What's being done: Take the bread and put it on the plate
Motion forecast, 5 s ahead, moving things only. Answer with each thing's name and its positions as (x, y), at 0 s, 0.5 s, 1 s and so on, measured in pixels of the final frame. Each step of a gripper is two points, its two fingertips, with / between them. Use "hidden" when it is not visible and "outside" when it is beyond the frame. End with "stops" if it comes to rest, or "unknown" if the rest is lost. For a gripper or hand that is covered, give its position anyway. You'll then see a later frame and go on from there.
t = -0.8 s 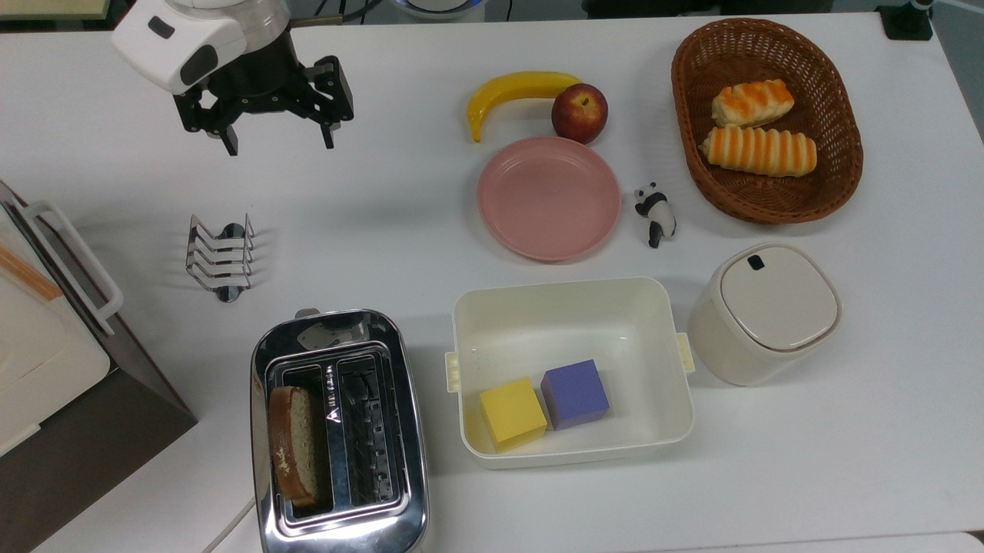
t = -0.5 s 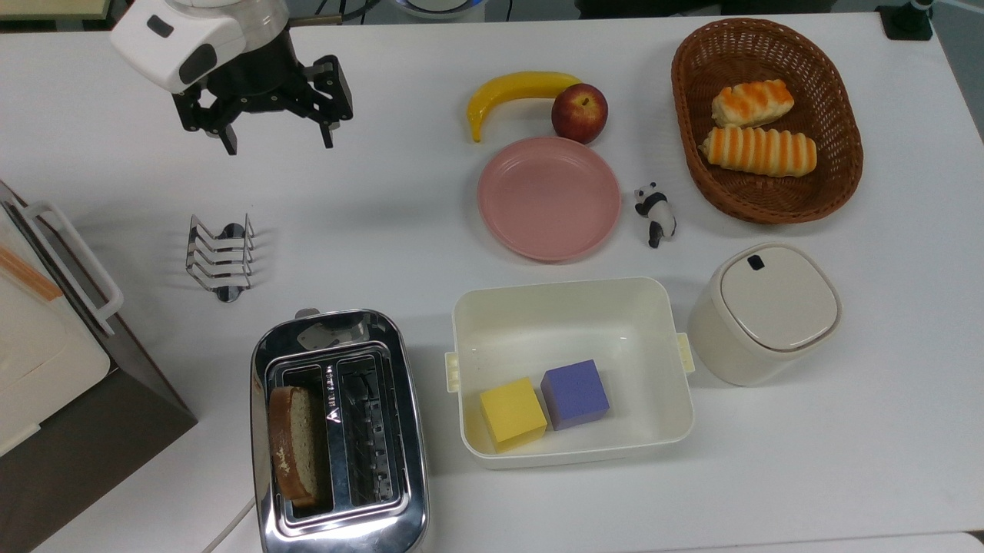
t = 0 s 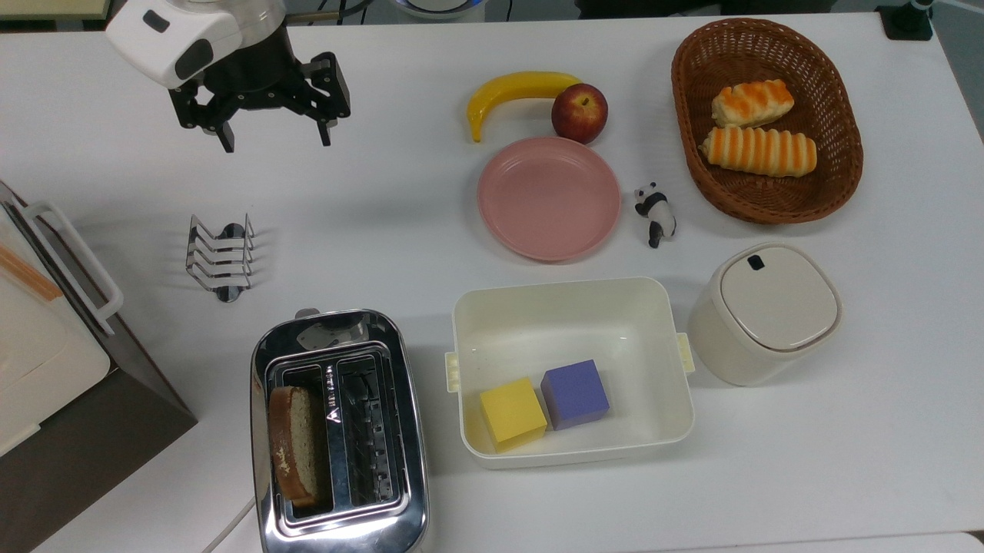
gripper: (235, 148)/(323, 142) (235, 148)/(323, 142) (235, 148)/(323, 142) (234, 149)/(322, 143) (221, 188)/(312, 192) (217, 245)/(308, 253) (228, 306)/(316, 315) (231, 348)/(320, 358) (233, 373)/(320, 384) (241, 388)/(327, 396) (278, 408)/(309, 410)

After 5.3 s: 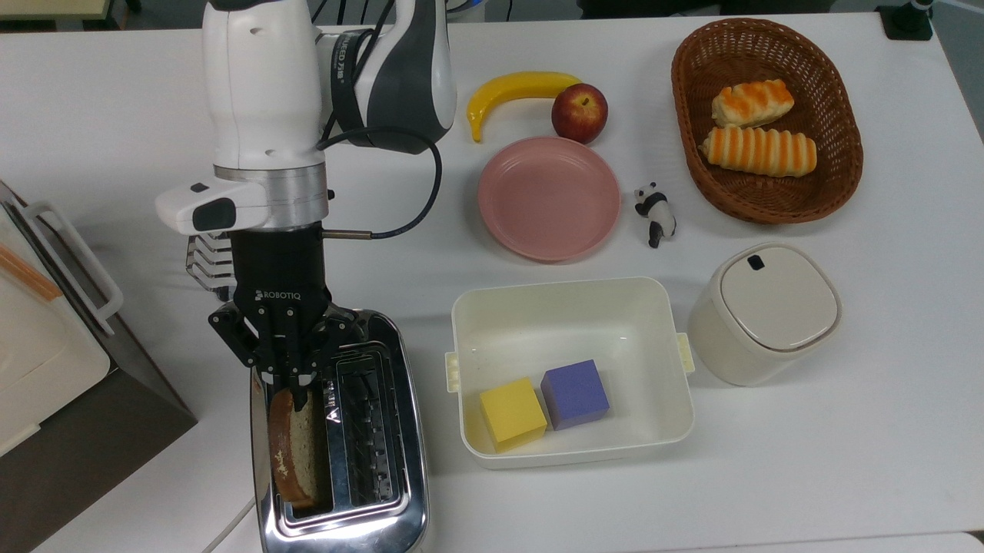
slice of brown bread: (300, 445) (292, 447) (269, 426) (313, 314) (424, 187) (498, 158) (566, 146) (585, 163) (544, 209) stops
gripper: (286, 410)/(299, 410) (279, 410)/(290, 411) (238, 371)/(248, 371) (278, 263)/(289, 262) (395, 146)/(404, 144) (487, 134)/(495, 131) (554, 127)/(561, 124) (576, 145)/(584, 141) (519, 166)/(581, 137) (422, 161)/(496, 136) (282, 128)/(365, 117)

